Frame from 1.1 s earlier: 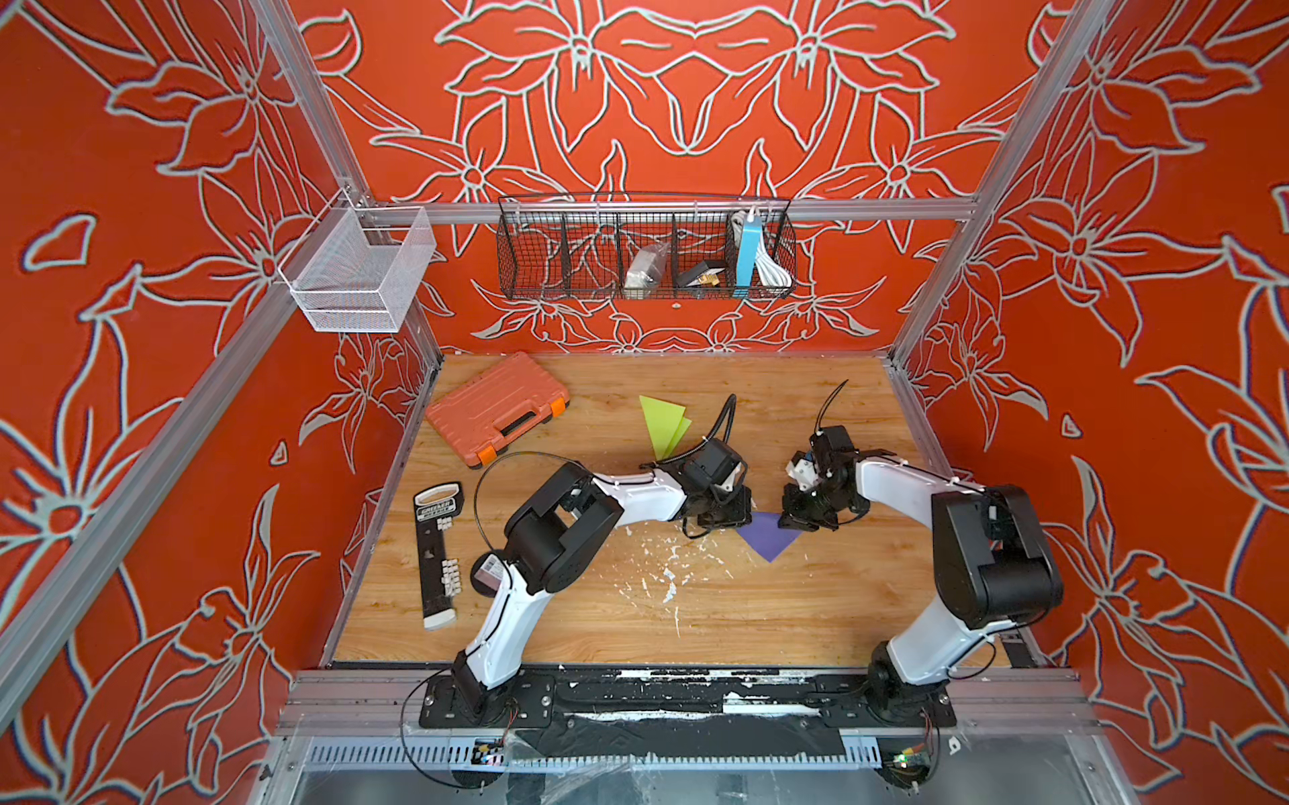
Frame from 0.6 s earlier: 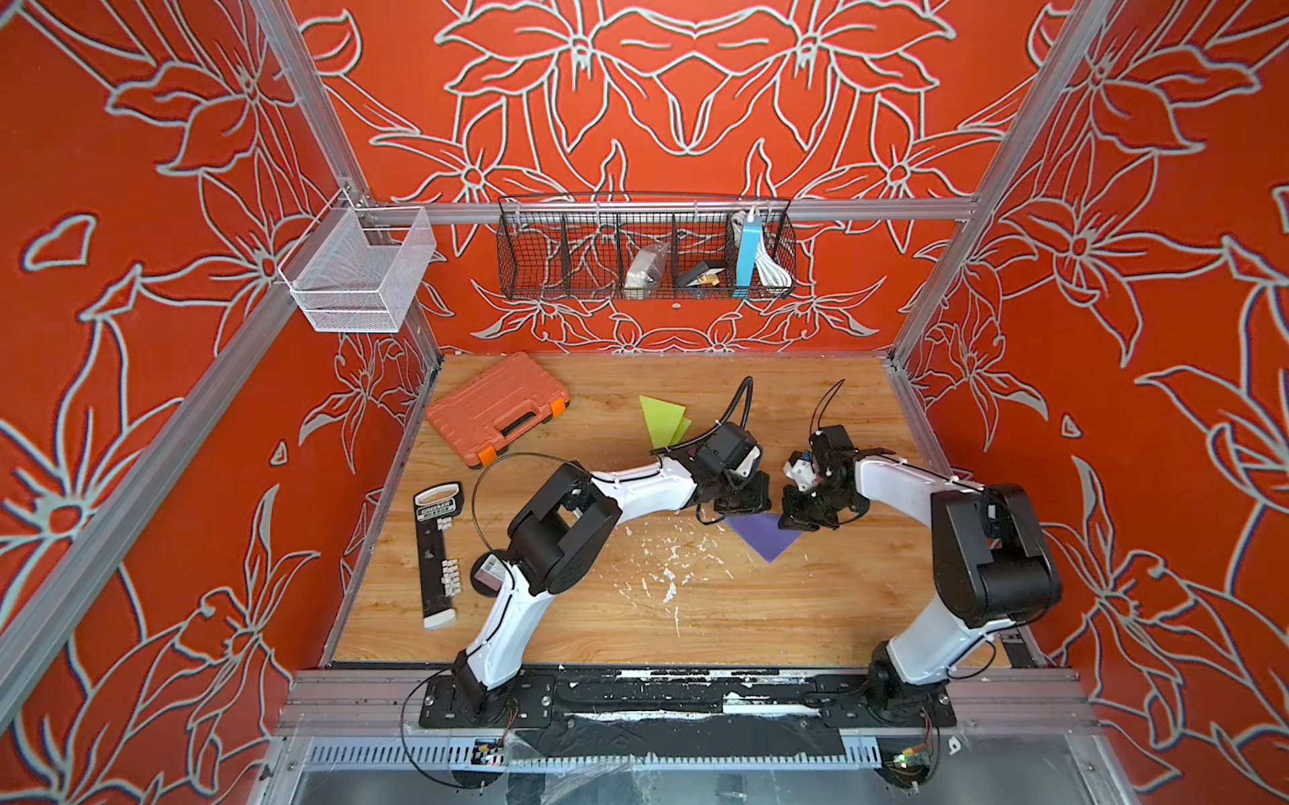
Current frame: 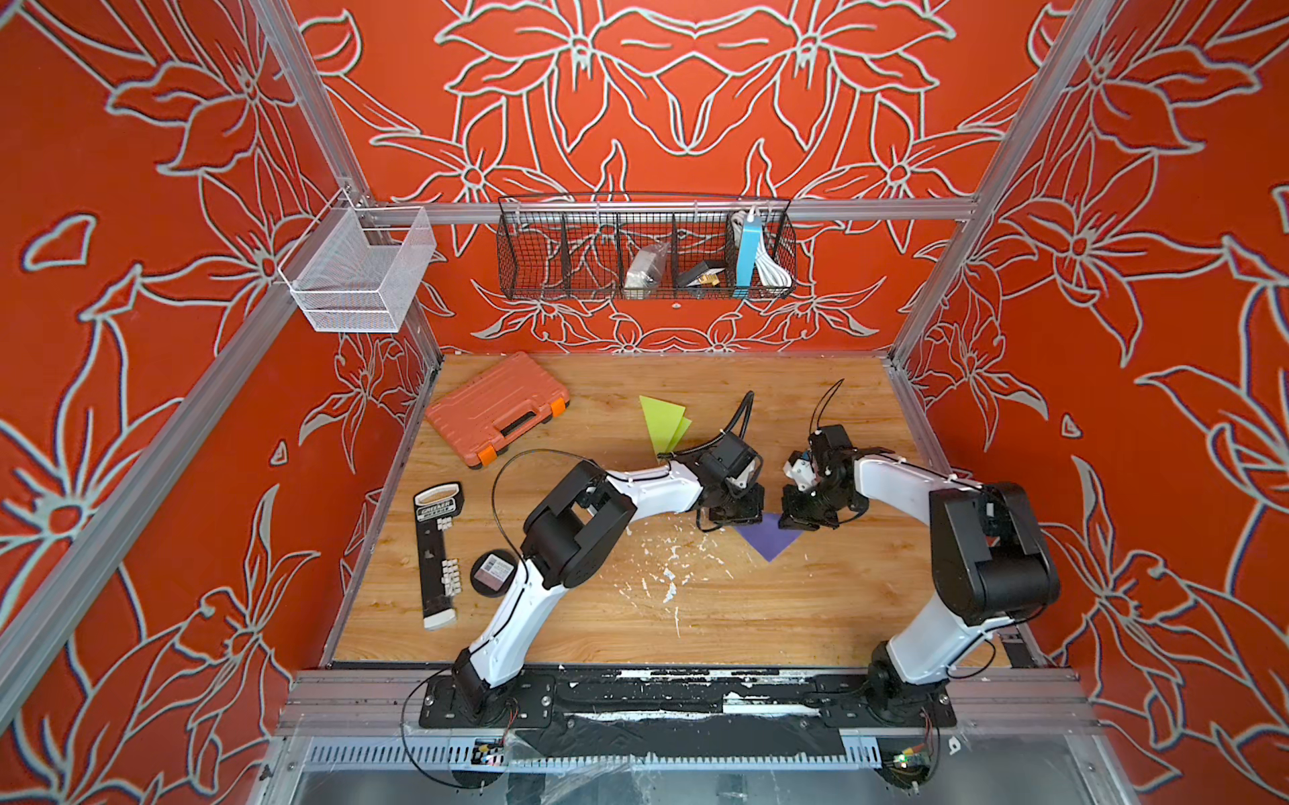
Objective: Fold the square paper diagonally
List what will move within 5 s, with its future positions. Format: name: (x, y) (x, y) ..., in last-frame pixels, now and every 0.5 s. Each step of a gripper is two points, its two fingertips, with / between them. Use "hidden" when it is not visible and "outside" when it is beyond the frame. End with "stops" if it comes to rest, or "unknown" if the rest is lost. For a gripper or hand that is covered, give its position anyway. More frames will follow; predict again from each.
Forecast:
robot's left gripper: (762, 519)/(762, 519) (766, 518)/(766, 518) (766, 516)/(766, 516) (759, 512)/(759, 512) (747, 510)/(747, 510) (735, 506)/(735, 506) (721, 506)/(721, 506) (708, 502)/(708, 502) (701, 502)/(701, 502) (742, 503)/(742, 503) (742, 517)/(742, 517)
robot's right gripper: (780, 525)/(780, 525) (780, 526)/(780, 526) (780, 526)/(780, 526) (780, 526)/(780, 526) (780, 525)/(780, 525) (780, 525)/(780, 525) (780, 525)/(780, 525) (777, 523)/(777, 523) (769, 494)/(769, 494) (763, 500)/(763, 500) (758, 504)/(758, 504)

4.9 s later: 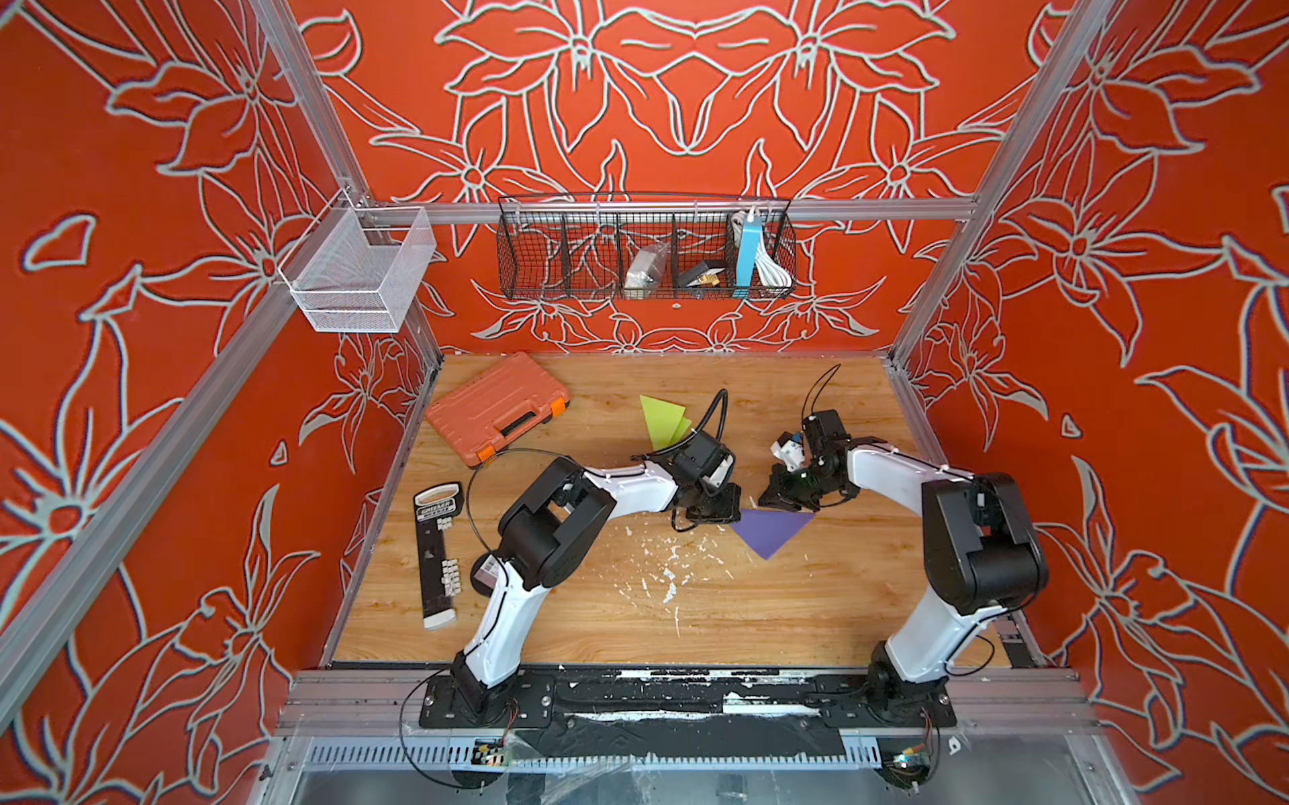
robot's left gripper: (741, 518)/(741, 518) (742, 516)/(742, 516) (740, 515)/(740, 515) (738, 514)/(738, 514) (737, 513)/(737, 513) (723, 505)/(724, 505) (683, 445)/(700, 450) (574, 474)/(586, 474) (521, 478)/(534, 477) (515, 477)/(536, 476) (507, 476)/(549, 475)
robot's right gripper: (759, 503)/(759, 503) (757, 510)/(757, 510) (765, 512)/(765, 512) (787, 517)/(787, 517) (810, 520)/(810, 520) (827, 506)/(827, 506) (832, 452)/(855, 455) (844, 463)/(864, 464) (845, 468)/(866, 469) (837, 466)/(855, 466) (819, 471)/(865, 468)

